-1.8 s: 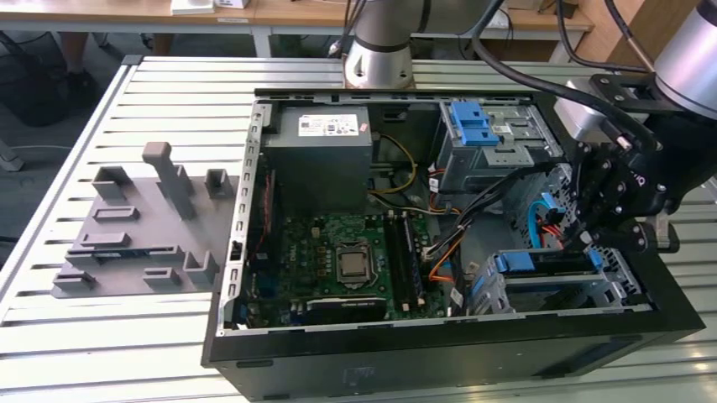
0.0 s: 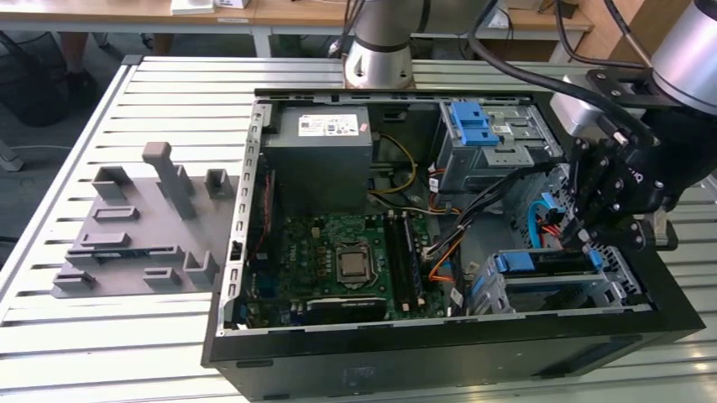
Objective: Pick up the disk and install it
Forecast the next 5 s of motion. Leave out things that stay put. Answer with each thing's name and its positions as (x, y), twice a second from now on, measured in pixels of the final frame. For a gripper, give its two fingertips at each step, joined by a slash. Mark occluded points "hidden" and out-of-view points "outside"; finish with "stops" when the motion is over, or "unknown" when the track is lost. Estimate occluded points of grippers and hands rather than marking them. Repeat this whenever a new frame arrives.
gripper: (572, 243)/(572, 244) (568, 240)/(568, 241) (558, 240)/(558, 241) (561, 233)/(561, 234) (563, 224)/(563, 225) (562, 214)/(562, 215) (557, 206)/(558, 207) stops

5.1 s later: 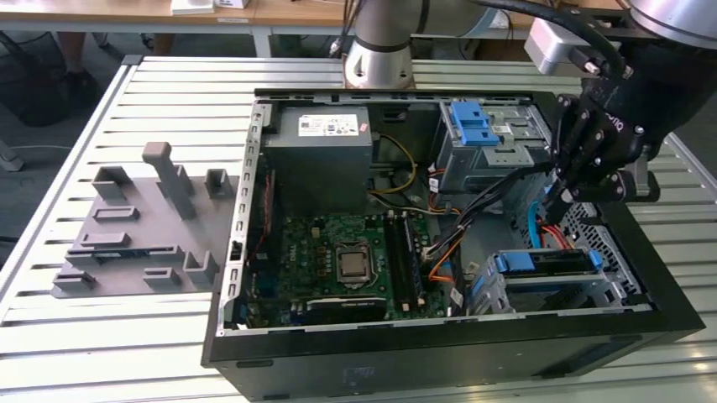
gripper: (555, 208)/(555, 208) (555, 207)/(555, 208) (554, 207)/(556, 210) (552, 203)/(557, 216) (549, 203)/(557, 220) (548, 205)/(556, 222) (549, 213)/(552, 218) (549, 214)/(551, 219) (549, 221)/(551, 226) (547, 223)/(549, 228) (546, 227)/(548, 232)

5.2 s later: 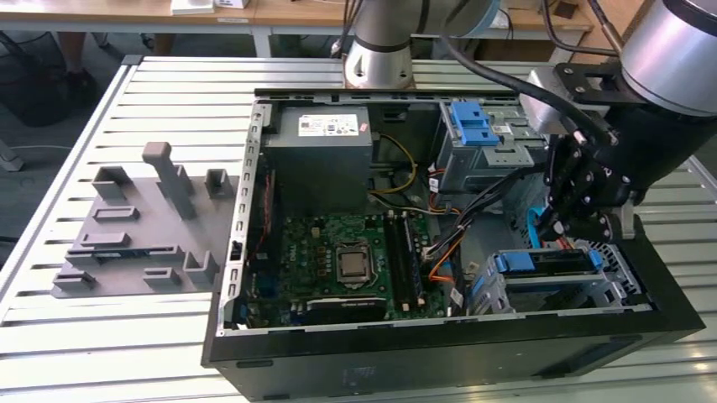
gripper: (547, 230)/(549, 235) (547, 232)/(549, 237) (548, 232)/(550, 237) (548, 238)/(550, 243) (548, 242)/(550, 247) (550, 246)/(552, 251) stops

